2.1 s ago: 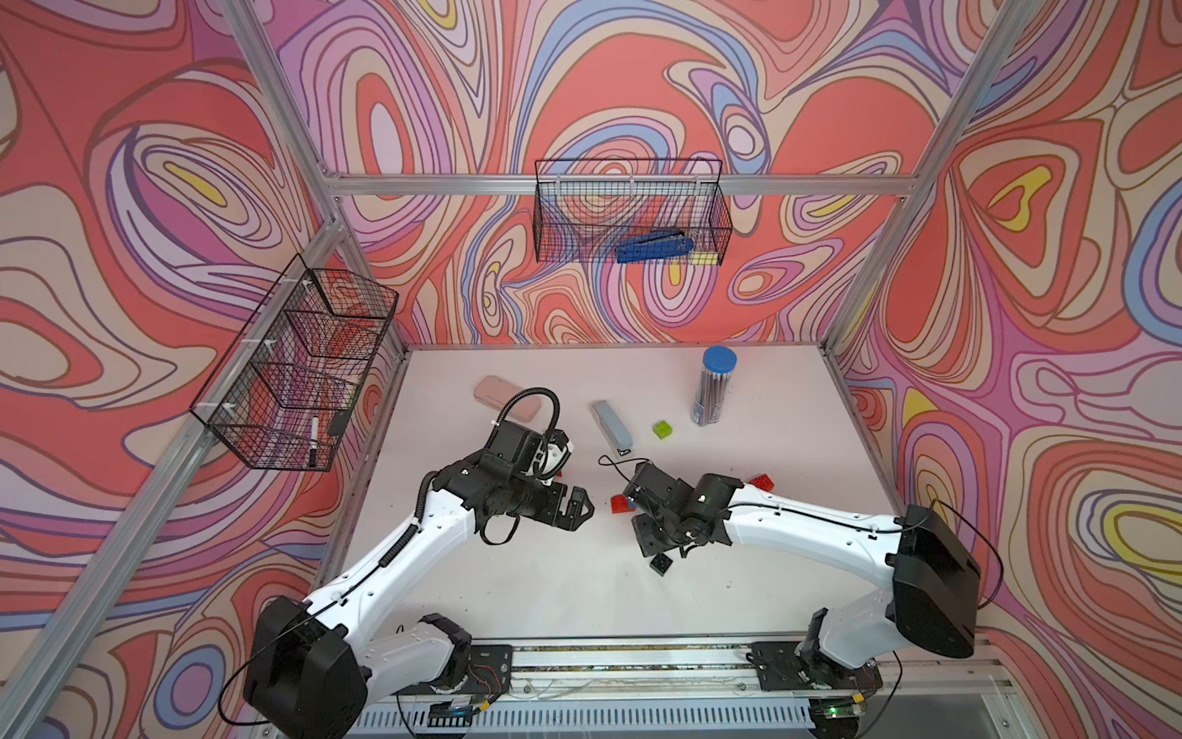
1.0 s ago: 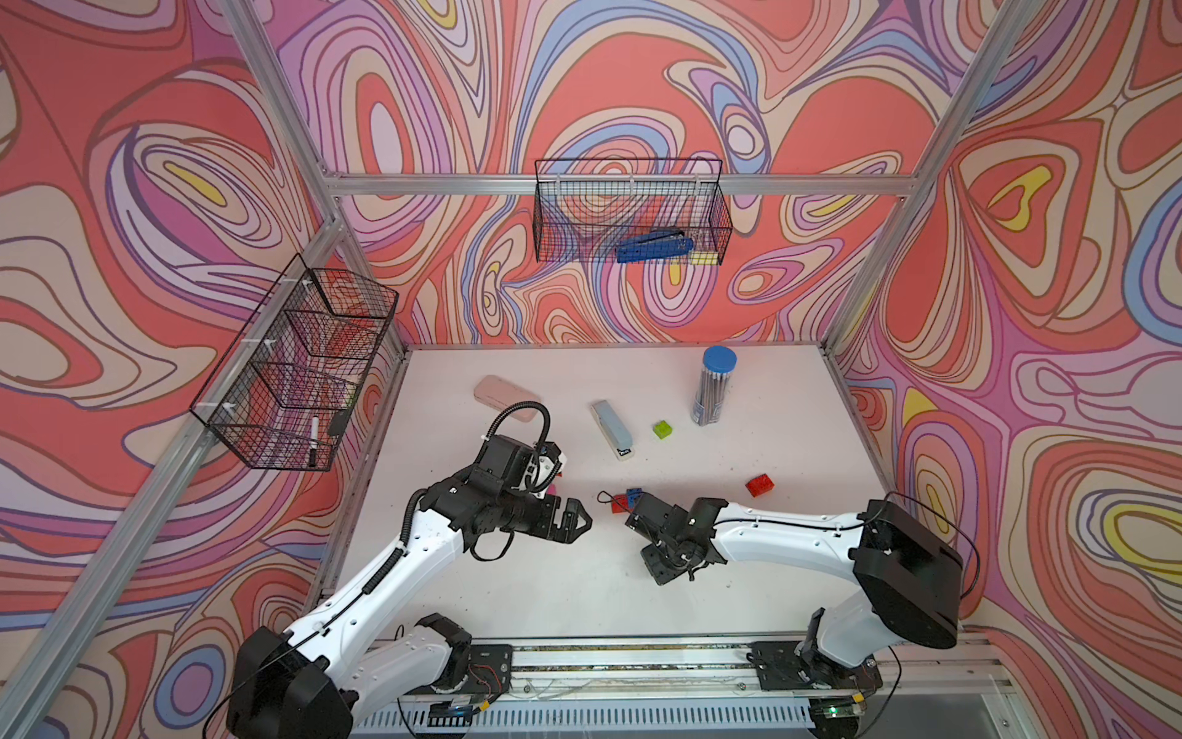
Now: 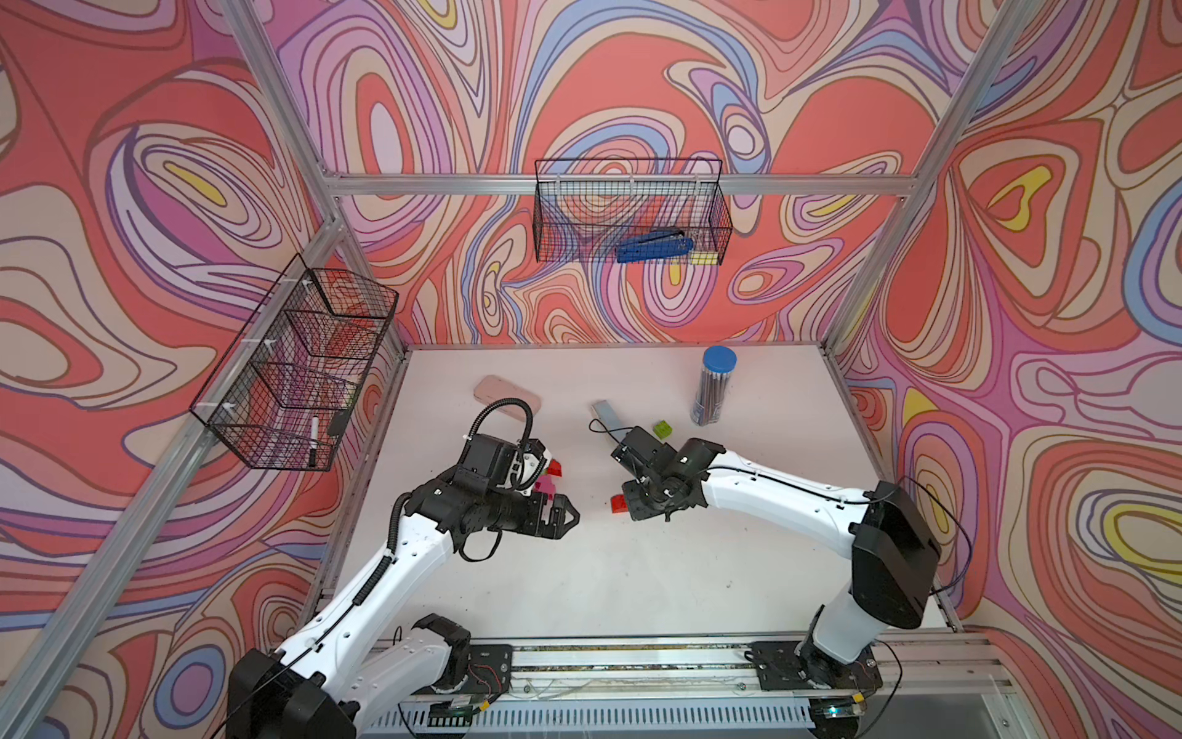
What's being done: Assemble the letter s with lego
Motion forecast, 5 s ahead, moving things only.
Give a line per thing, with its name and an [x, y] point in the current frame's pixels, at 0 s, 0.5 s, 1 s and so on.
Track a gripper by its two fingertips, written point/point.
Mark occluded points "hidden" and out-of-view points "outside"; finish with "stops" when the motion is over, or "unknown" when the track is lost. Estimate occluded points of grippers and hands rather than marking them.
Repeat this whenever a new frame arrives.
robot's left gripper: [537, 513]/[578, 519] [536, 512]/[576, 517] [535, 514]/[575, 519] [535, 515]/[576, 520] [536, 515]/[576, 521] [536, 516]/[577, 521] [536, 516]/[577, 521] [538, 516]/[577, 521] [538, 516]/[578, 521] [553, 491]/[590, 493] [560, 480]/[597, 481]
robot's right gripper: [634, 505]/[648, 501] [619, 498]/[634, 495] [622, 495]/[637, 493] [621, 495]/[636, 493] [621, 494]/[636, 492] [619, 493]/[634, 491] [619, 493]/[634, 491] [624, 496]/[641, 494] [625, 483]/[653, 480] [648, 440]/[680, 432] [653, 425]/[678, 414]

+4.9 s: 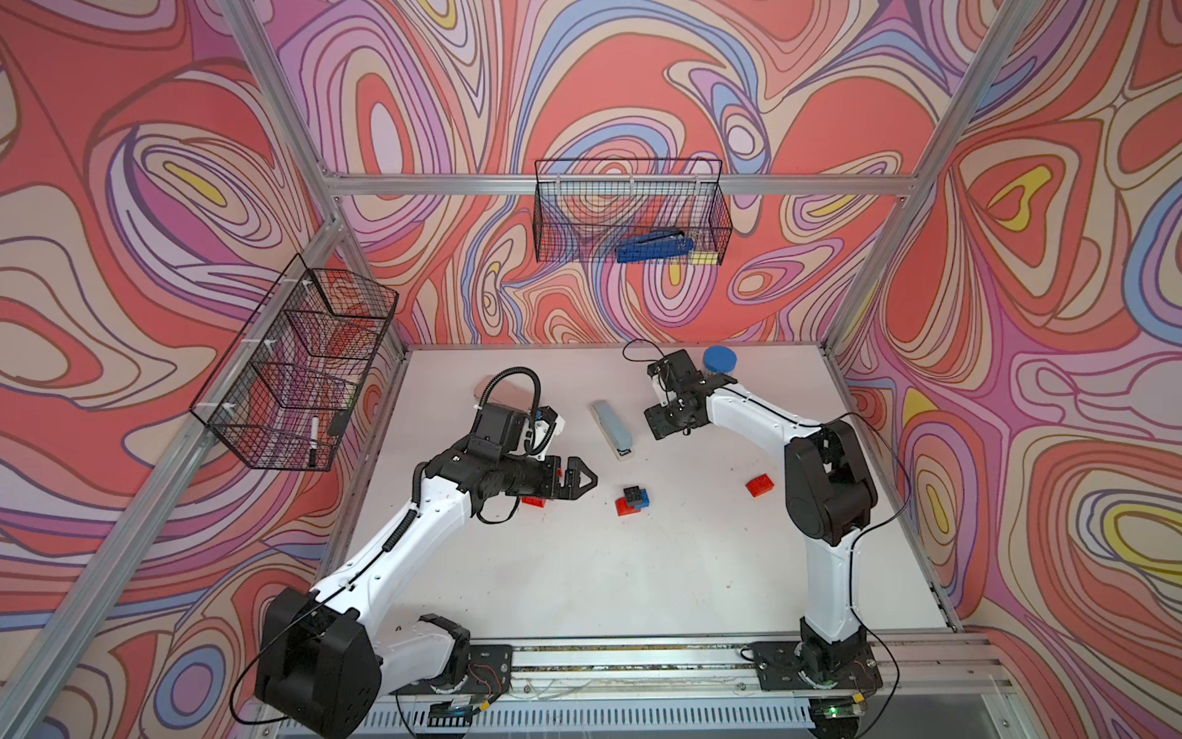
robot's right gripper: [652, 427]/[678, 416] [654, 429]/[673, 420] [657, 430]/[669, 425] [670, 445]/[682, 440] [669, 504]/[684, 503] [665, 523]/[680, 523] [663, 525]/[690, 524] [710, 471]/[748, 483] [740, 466]/[771, 489] [745, 472]/[769, 492] [749, 480]/[768, 494]

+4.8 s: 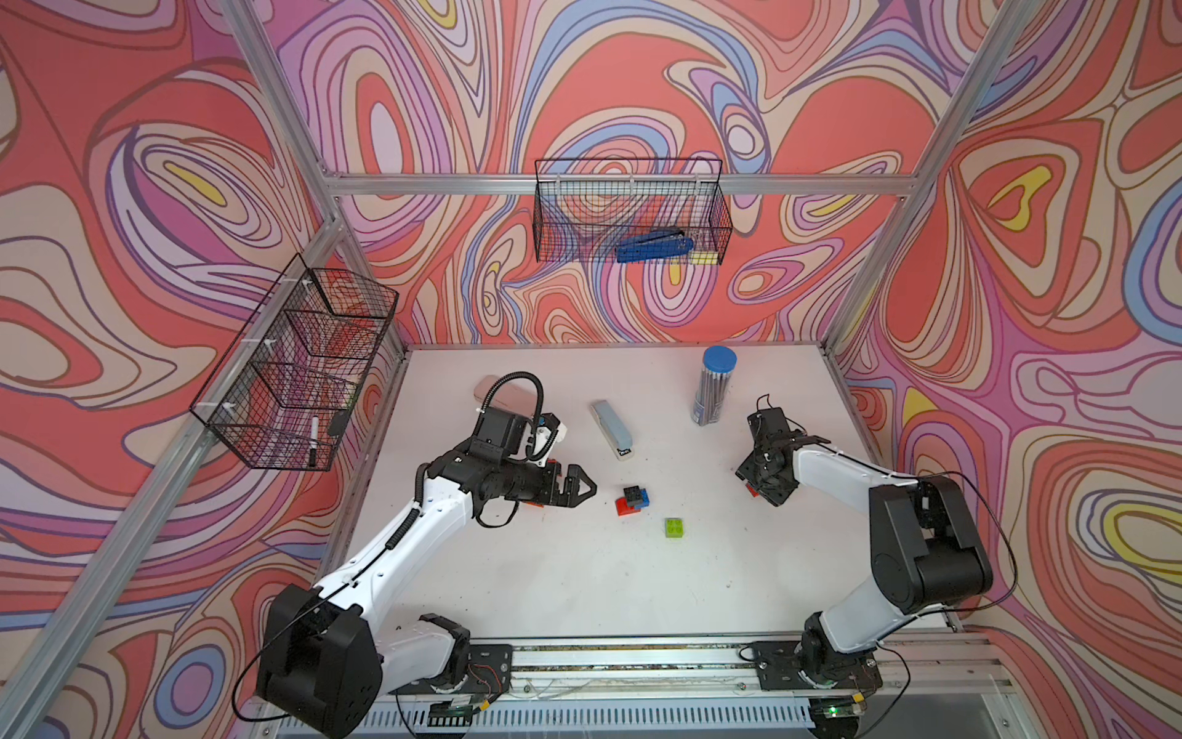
red lego brick: [759, 484] [761, 488] [763, 490] hidden hidden [698, 479] [695, 496] [694, 510] [694, 517] stops
robot's right gripper: [748, 476]/[769, 493] [752, 481]/[769, 493] [755, 483]/[770, 493] [747, 481]/[761, 488] [701, 482]/[716, 481] [692, 489]/[704, 481] [696, 508]/[705, 496] [693, 520]/[700, 508] [694, 529]/[698, 515] stops

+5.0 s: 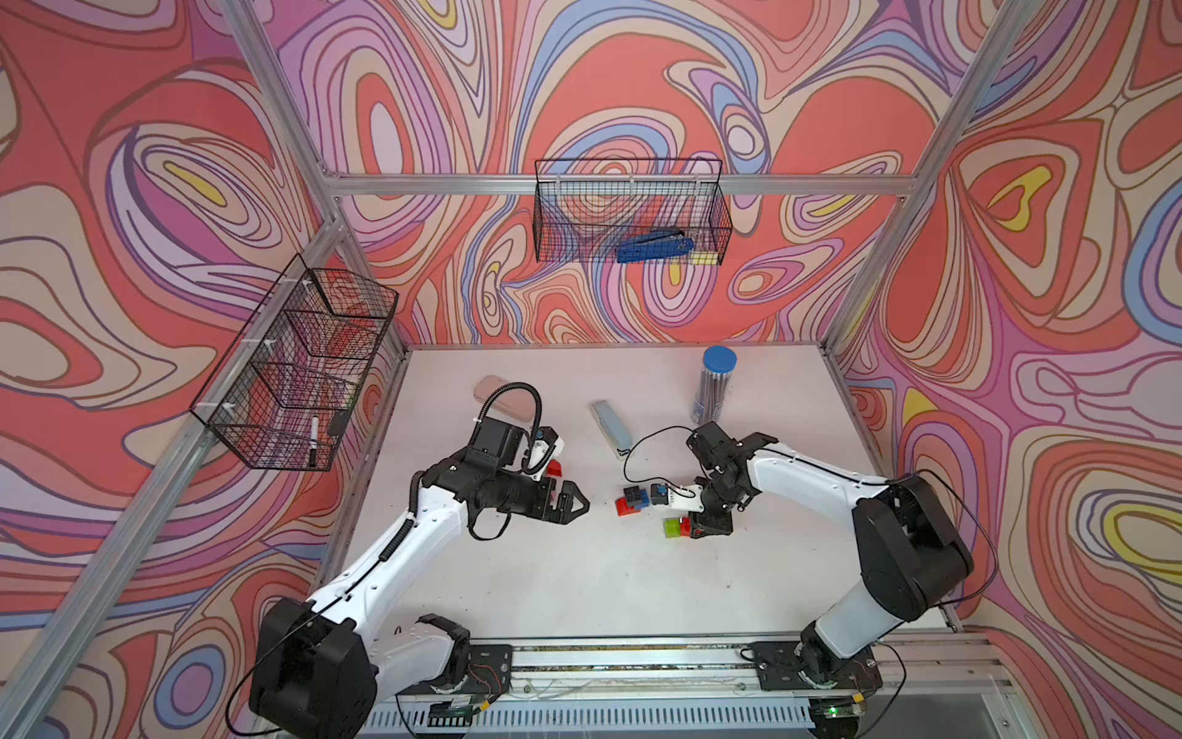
robot's left gripper: [551, 500]/[588, 507] [551, 501]/[588, 508] [551, 501]/[588, 508] [551, 501]/[588, 508] [551, 501]/[588, 508] [551, 501]/[588, 508] [560, 503]/[595, 515] [602, 505]/[631, 536] [649, 512]/[669, 552] [664, 512]/[678, 546] [668, 515]/[678, 545]
robot's right gripper: [693, 536]/[692, 522] [692, 533]/[691, 518] [690, 530]/[688, 515] [689, 532]/[685, 517] [690, 532]/[686, 517] [688, 532]/[684, 517] [686, 533]/[682, 506] [686, 489]/[703, 466] [706, 459]/[733, 456] [706, 479]/[731, 483] [707, 484]/[734, 489]

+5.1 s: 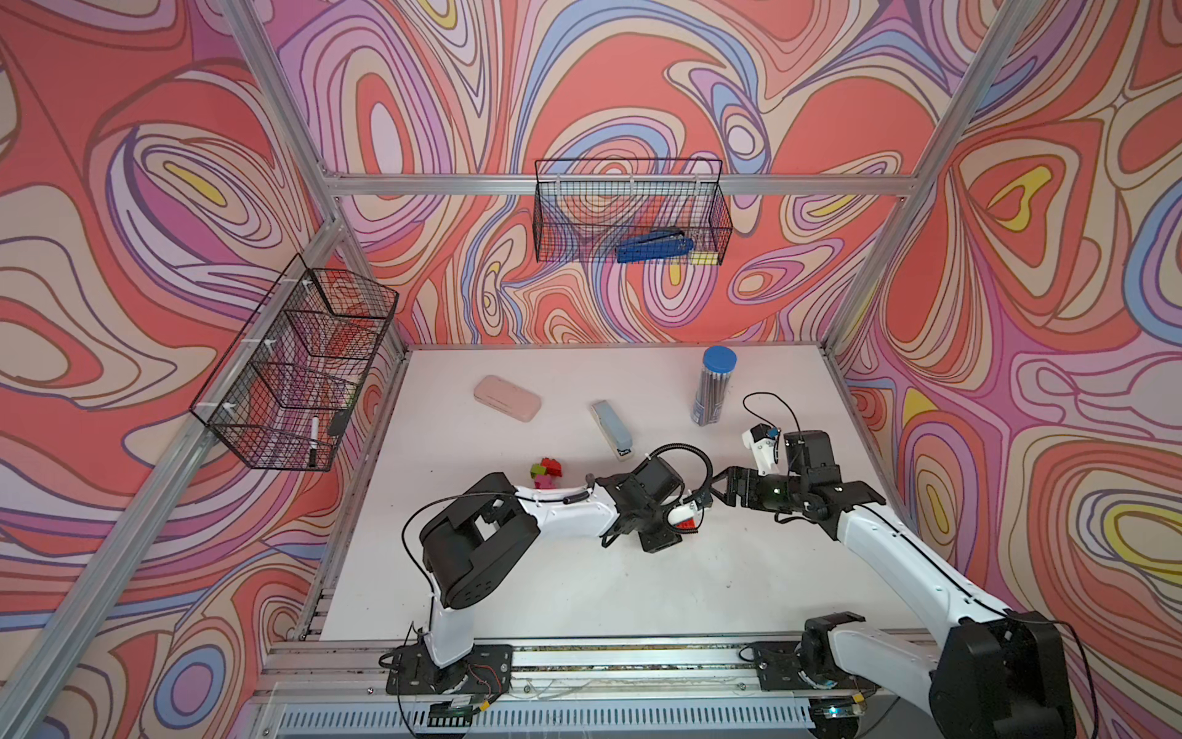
red lego brick: [685, 525] [685, 525] [660, 500] [644, 487] stops
robot's left gripper: [670, 516]/[679, 542] [671, 523]/[675, 538] [650, 504]/[655, 521] [628, 486]/[633, 501] stops
robot's right gripper: [707, 484]/[734, 489] [706, 484]/[734, 489] [693, 481]/[713, 492] [662, 491]/[677, 504] [645, 493]/[656, 506] [639, 496]/[648, 509] stops

